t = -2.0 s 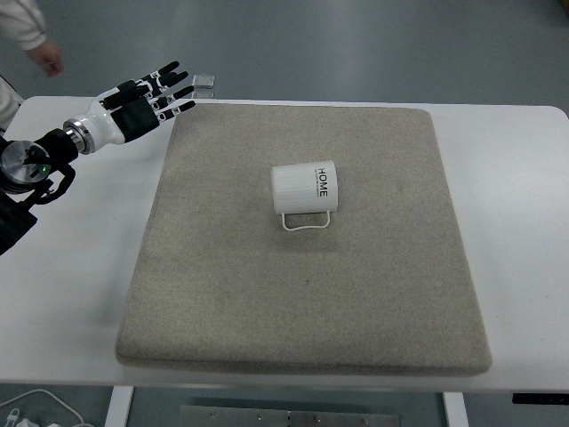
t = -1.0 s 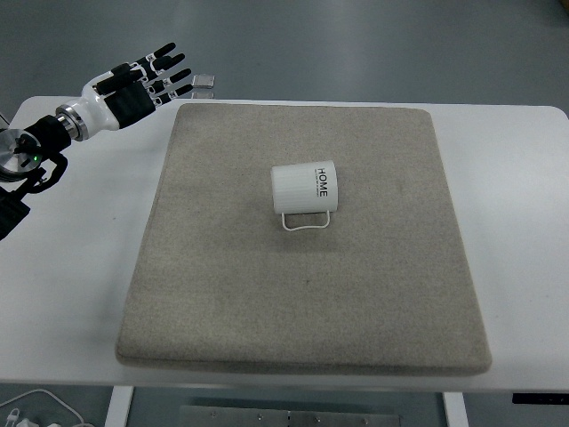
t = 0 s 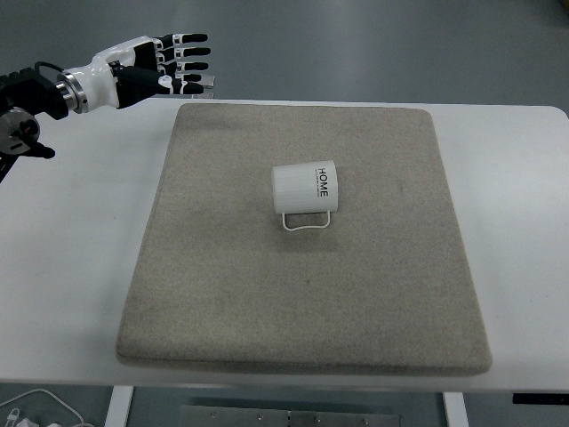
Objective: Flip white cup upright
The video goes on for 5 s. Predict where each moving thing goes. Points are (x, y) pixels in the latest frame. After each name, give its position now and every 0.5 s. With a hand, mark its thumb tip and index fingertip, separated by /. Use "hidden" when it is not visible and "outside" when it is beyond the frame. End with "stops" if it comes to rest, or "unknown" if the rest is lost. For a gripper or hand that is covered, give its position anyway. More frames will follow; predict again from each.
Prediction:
white HOME mug: (305, 190) (305, 190) (305, 190) (305, 190) (305, 190) (303, 191) (299, 192) (296, 189) (310, 146) (305, 120) (283, 102)
black and white robot hand: (203, 89)/(207, 37) (240, 142)/(260, 80) (265, 179)/(297, 115) (283, 203)/(324, 142) (295, 216)/(337, 157) (298, 217)/(338, 159) (300, 218)/(335, 164) (299, 214)/(333, 162) (317, 171)/(334, 108) (314, 144)/(318, 75) (286, 128)/(291, 53)

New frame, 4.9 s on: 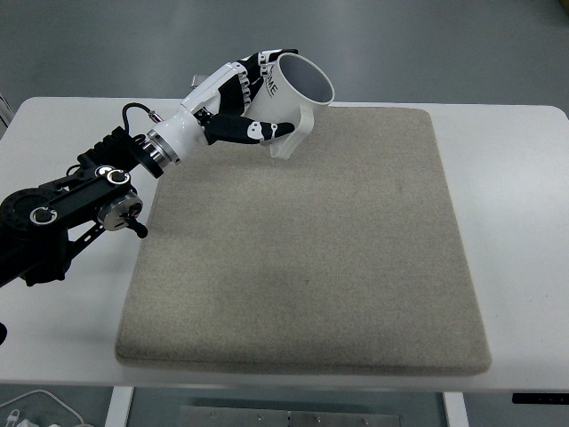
white HOME mug: (290, 101) (254, 109) (247, 134) (248, 142) (253, 158) (259, 167) (263, 174) (262, 182) (259, 198) (255, 213) (259, 216)
black and white robot hand: (294, 127)/(298, 52) (249, 133)/(261, 60) (240, 156)/(255, 88) (240, 163)/(257, 97) (246, 177)/(264, 114) (253, 185)/(271, 123) (258, 191)/(275, 131) (258, 195)/(275, 135) (257, 193)/(275, 130) (256, 192)/(274, 125) (226, 152)/(234, 88)

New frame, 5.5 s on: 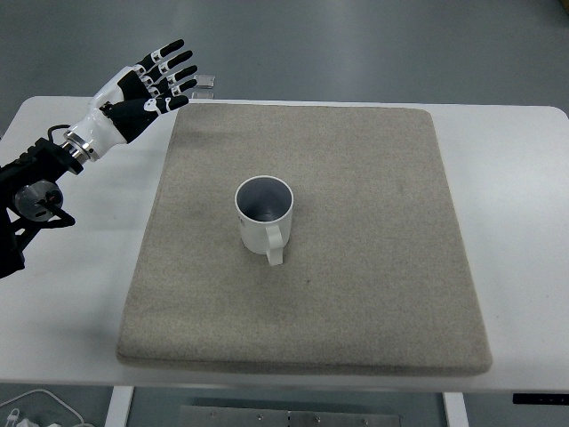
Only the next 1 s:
black and white robot hand: (188, 101)/(183, 42) (181, 106)/(177, 67) (182, 103)/(182, 76)

